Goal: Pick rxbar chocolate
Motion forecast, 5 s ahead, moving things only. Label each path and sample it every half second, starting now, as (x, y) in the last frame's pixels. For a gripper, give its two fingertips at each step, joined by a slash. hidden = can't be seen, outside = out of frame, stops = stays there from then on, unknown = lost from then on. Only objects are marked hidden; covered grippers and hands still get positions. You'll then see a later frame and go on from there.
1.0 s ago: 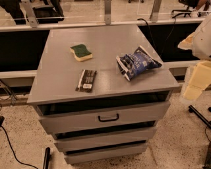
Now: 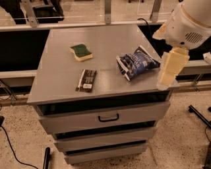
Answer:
dark chocolate RXBAR: (86, 81) (86, 81) (86, 81) (86, 81) (86, 81) (86, 81) (86, 81) (84, 79) (84, 78) stops
robot gripper: (162, 87)/(154, 37) (129, 78)/(123, 31) (103, 79)/(104, 36) (87, 83)/(93, 44) (83, 89)/(91, 54) (84, 91)/(91, 59) (84, 91)/(90, 62) (82, 88)/(86, 67) (82, 85)/(84, 74) stops

